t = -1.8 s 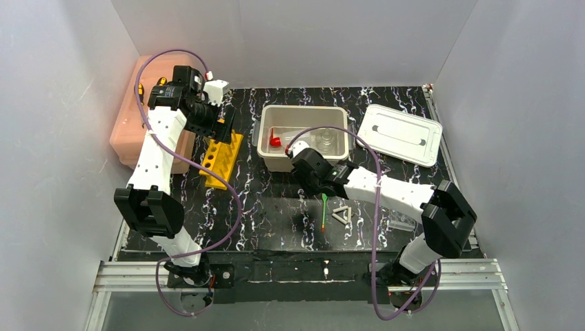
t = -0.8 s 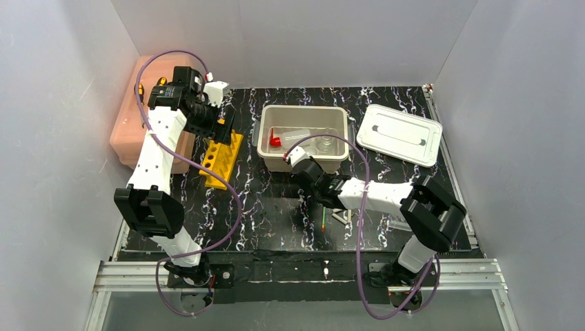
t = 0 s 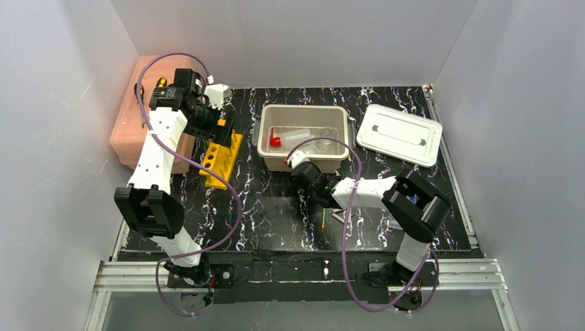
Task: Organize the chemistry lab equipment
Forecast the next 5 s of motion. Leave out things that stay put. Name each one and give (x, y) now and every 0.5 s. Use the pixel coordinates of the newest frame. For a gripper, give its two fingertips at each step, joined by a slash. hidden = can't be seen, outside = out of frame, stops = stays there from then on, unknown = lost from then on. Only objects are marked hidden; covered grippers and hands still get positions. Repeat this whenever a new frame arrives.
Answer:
robot's left gripper: (205, 137)/(230, 145) (206, 140)/(230, 148) (206, 140)/(231, 148) (208, 141)/(233, 148) (210, 144)/(235, 150) (210, 147)/(235, 152) (209, 149)/(234, 154) (209, 150)/(234, 156) (207, 144)/(233, 150) (199, 138)/(226, 143) (199, 137)/(227, 143)
robot's right gripper: (312, 182)/(316, 179) (311, 182)/(312, 181) (296, 178)/(297, 177) (280, 129)/(282, 128) (289, 134)/(290, 133) (283, 138)/(285, 138) (283, 137)/(284, 136) (279, 135)/(284, 133) (277, 132)/(298, 123) (294, 123)/(317, 117) (314, 151)/(336, 145)

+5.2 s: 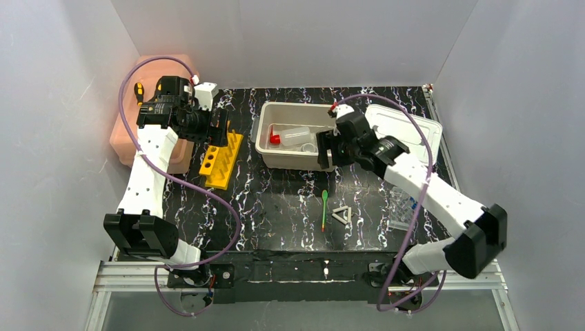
white clay triangle: (343, 215) (343, 215) (344, 215) (347, 214) (345, 187) (335, 164) (321, 148) (313, 143) (310, 142) (309, 142) hidden
robot's left gripper: (200, 137)/(227, 143) (202, 139)/(229, 145) (203, 142)/(230, 147) (204, 143)/(230, 148) (204, 143)/(230, 149) (203, 143)/(229, 149) (204, 145)/(229, 151) stops
robot's right gripper: (319, 160)/(341, 154) (341, 207)/(357, 205) (344, 215)/(356, 215) (348, 215)/(356, 214) (355, 214)/(357, 214) (352, 176)/(354, 176) (326, 133)/(328, 133) (319, 134)/(321, 134) (316, 135)/(318, 135) (309, 131)/(322, 129) (304, 136)/(321, 131)

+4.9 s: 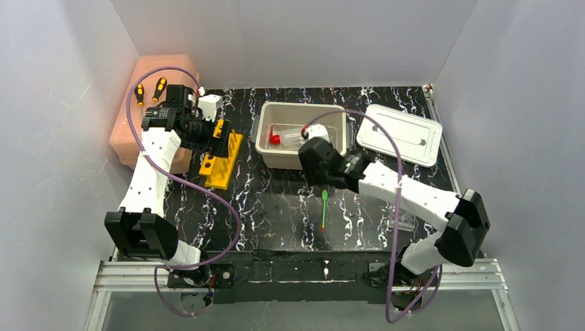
green spatula spoon: (324, 210) (324, 210) (324, 211) (324, 208) (317, 182) (310, 143) (307, 134) (305, 137) stops
robot's right gripper: (310, 175)/(325, 170) (321, 206)/(334, 202) (322, 211)/(329, 209) (326, 208)/(326, 207) (312, 173)/(312, 172) (303, 127)/(303, 127) (306, 130)/(306, 130) (301, 125)/(316, 120) (364, 98)/(384, 101) (411, 143)/(429, 151) (412, 148)/(426, 157)

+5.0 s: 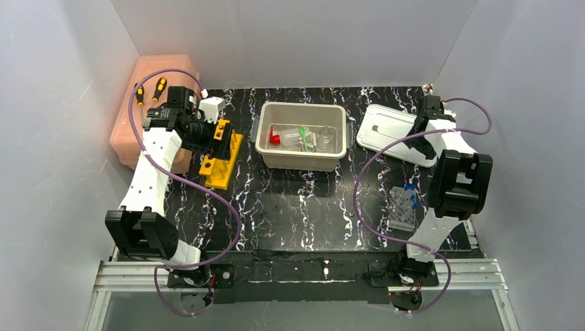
white bin lid: (399, 134) (399, 134) (397, 134) (396, 134) (396, 134) (395, 134) (396, 134) (397, 134) (398, 134) (391, 112) (357, 92)
robot's left gripper: (205, 151)/(230, 158) (206, 153)/(230, 159) (206, 152)/(231, 158) (206, 152)/(231, 158) (206, 152)/(230, 159) (205, 152)/(230, 159) (204, 152)/(229, 159) (203, 152)/(228, 160) (204, 152)/(229, 159) (212, 149)/(236, 155) (223, 145)/(245, 149)
robot's right gripper: (413, 149)/(428, 158) (391, 139)/(403, 146) (364, 124)/(377, 129) (359, 122)/(371, 125) (353, 112)/(365, 115) (352, 121)/(361, 123) (359, 127)/(360, 128) (359, 130)/(361, 130) (362, 127)/(362, 127) (357, 79)/(357, 79) (315, 69)/(315, 69)

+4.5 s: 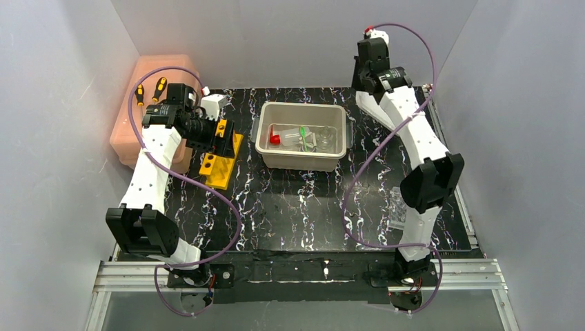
white bin lid: (391, 111) (356, 92) (321, 72) (291, 58) (292, 64) (284, 52) (284, 59) (291, 76) (296, 81) (301, 81) (311, 102)
robot's left gripper: (210, 149)/(234, 155) (222, 146)/(244, 149) (226, 137)/(248, 146) (237, 129)/(259, 148) (261, 119)/(282, 147) (269, 97)/(295, 120) (271, 92)/(275, 95) (269, 97)/(272, 102) (271, 97)/(273, 101) (262, 88)/(278, 116) (231, 108)/(255, 131)
robot's right gripper: (360, 83)/(360, 83) (321, 68)/(321, 68) (305, 61)/(305, 61) (297, 52)/(297, 52) (294, 53)/(294, 53) (293, 49)/(293, 49) (301, 57)/(301, 57) (301, 66)/(312, 84) (305, 82)/(314, 95) (319, 81)/(320, 84) (324, 103)/(325, 105)

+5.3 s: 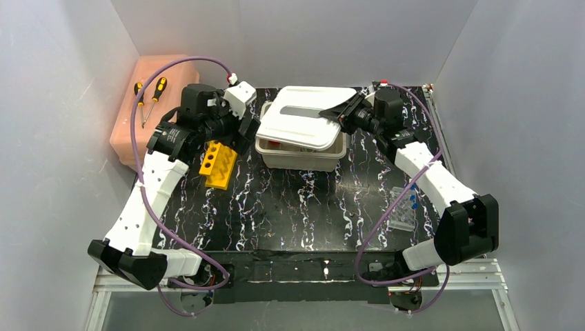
white bin lid: (307, 117) (306, 126) (306, 130) (309, 127) (314, 126) (317, 127) (317, 128) (317, 129) (313, 128) stops
robot's left gripper: (231, 120)/(255, 140) (232, 133)/(256, 149) (237, 133)/(260, 147) (238, 125)/(261, 139) (240, 126)/(263, 140) (240, 126)/(263, 139) (240, 126)/(264, 139) (242, 125)/(266, 136) (239, 127)/(264, 137) (238, 125)/(263, 134) (242, 130)/(267, 138)
robot's right gripper: (321, 112)/(322, 115) (320, 125)/(323, 130) (324, 132)/(333, 141) (324, 130)/(340, 140) (329, 130)/(349, 138) (338, 129)/(360, 135) (347, 123)/(370, 128) (343, 128)/(367, 132) (335, 125)/(357, 126) (329, 124)/(351, 122) (327, 126)/(349, 121)

